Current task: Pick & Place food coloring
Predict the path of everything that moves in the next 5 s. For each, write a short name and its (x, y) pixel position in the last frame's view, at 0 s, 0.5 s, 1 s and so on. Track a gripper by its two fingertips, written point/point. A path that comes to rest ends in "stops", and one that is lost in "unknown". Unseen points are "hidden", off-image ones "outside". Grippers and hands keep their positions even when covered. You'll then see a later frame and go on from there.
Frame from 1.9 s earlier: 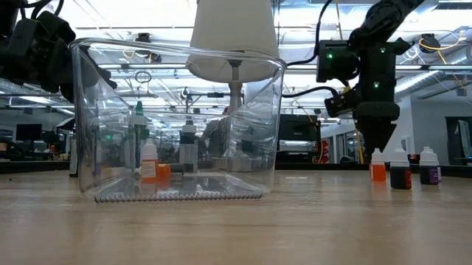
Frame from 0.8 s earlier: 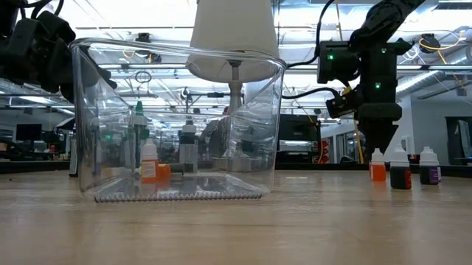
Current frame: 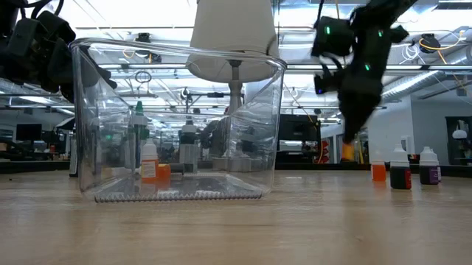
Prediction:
clear plastic container: (178, 120) (178, 120) (178, 120) (178, 120) (178, 120) (182, 120) (187, 120) stops
yellow-label food coloring bottle: (348, 147) (280, 93) (214, 67) (203, 129) (197, 151) (199, 156) (203, 160) stops
robot's right gripper: (341, 137)/(341, 137) (267, 38)/(267, 39) (211, 73)/(211, 73) (200, 137)/(199, 136) (195, 148)/(195, 147) (208, 168)/(206, 167) (204, 170)/(199, 163) (233, 73)/(230, 76) (356, 56)/(354, 60) (380, 139)/(377, 137) (382, 164)/(379, 161)

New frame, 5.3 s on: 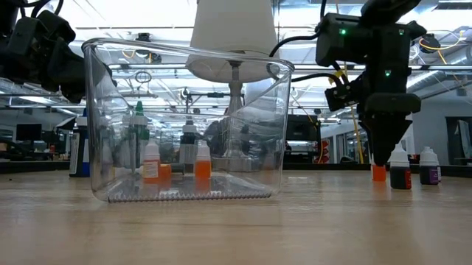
orange food coloring bottle: (378, 166) (378, 166) (378, 166) (378, 166) (378, 166) (378, 166) (378, 166) (377, 166) (334, 104) (262, 2) (230, 55)
robot's right gripper: (379, 164)/(377, 161) (377, 164)/(376, 162) (376, 165)/(374, 164) (378, 169)/(376, 168) (384, 175)/(383, 174) (384, 176)/(381, 174) (377, 175)/(376, 174) (378, 175)/(376, 174) (338, 150)/(338, 150) (246, 6)/(246, 9) (179, 38)/(179, 40)

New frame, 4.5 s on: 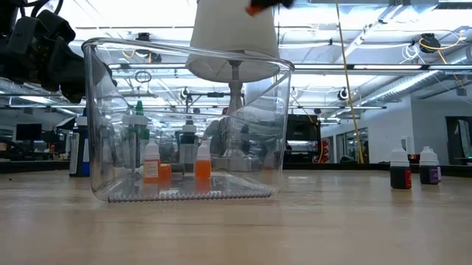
yellow-label food coloring bottle: (203, 160) (203, 160) (203, 160) (204, 154) (206, 154) (210, 168) (216, 171) stops
orange food coloring bottle: (262, 2) (230, 55) (199, 107) (192, 138) (197, 151) (197, 159) stops
white-label orange food coloring bottle: (152, 162) (152, 162) (152, 162) (152, 154) (152, 150) (151, 159) stops
amber food coloring bottle: (154, 172) (154, 172) (154, 172) (155, 161) (155, 151) hidden hidden hidden hidden hidden hidden
black food coloring bottle: (171, 169) (171, 169) (171, 169) (172, 159) (173, 154) (173, 168) stops
robot's right gripper: (246, 6)/(246, 9) (179, 38)/(179, 40) (182, 130)/(181, 129) (198, 163)/(196, 162) (202, 175)/(200, 174) (203, 175)/(198, 172) (204, 94)/(201, 95) (332, 52)/(326, 59) (399, 135)/(387, 136) (405, 164)/(393, 162) (401, 170)/(390, 168)

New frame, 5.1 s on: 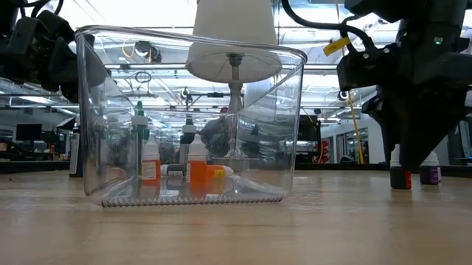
clear plastic container: (190, 117) (190, 117) (190, 117) (190, 117) (191, 117) (196, 118) (201, 119) stops
red-label dark food coloring bottle: (400, 168) (326, 86) (251, 16) (191, 25) (192, 124) hidden hidden hidden hidden hidden hidden
robot's right gripper: (400, 170)/(390, 168) (374, 161)/(371, 161) outside (186, 19)/(186, 21) (199, 145)/(199, 144) (203, 168)/(202, 167) (196, 141)/(195, 139) (291, 37)/(289, 47) (390, 67)/(389, 68) (440, 129)/(444, 126) (428, 152)/(433, 149)

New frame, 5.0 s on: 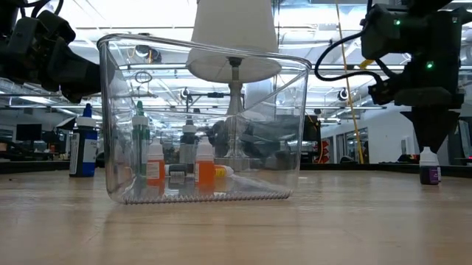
brown food coloring bottle: (434, 166) (434, 166) (434, 166) (431, 163) (415, 153) hidden hidden (228, 126) (233, 161) stops
white-label orange food coloring bottle: (156, 162) (156, 162) (156, 162) (156, 162) (156, 162) (156, 162) (156, 162) (157, 162) (166, 162) stops
robot's right gripper: (428, 152)/(433, 149) (433, 159)/(436, 156) (426, 161)/(430, 158) (432, 161)/(433, 160) (386, 125)/(386, 125) outside outside/(201, 3) (229, 137)/(229, 137) (230, 165)/(230, 165) (226, 156)/(225, 155) (283, 64)/(285, 71)

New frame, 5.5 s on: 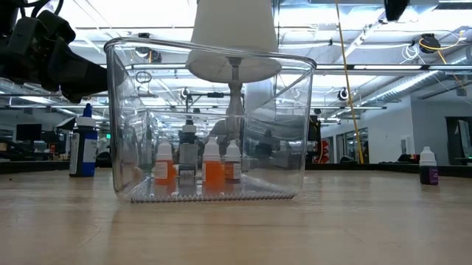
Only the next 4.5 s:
purple food coloring bottle: (428, 166) (428, 166) (428, 166) (428, 166) (430, 166) (400, 144) (307, 66) (232, 21) (224, 72) (238, 123)
robot's right gripper: (388, 19)/(387, 25) (437, 98)/(443, 95) (420, 143)/(429, 147) (425, 165)/(434, 165) (422, 170)/(429, 170) (415, 167)/(416, 168) (284, 34)/(286, 39) (207, 14)/(210, 18) (213, 85)/(214, 87) (238, 141)/(238, 141)

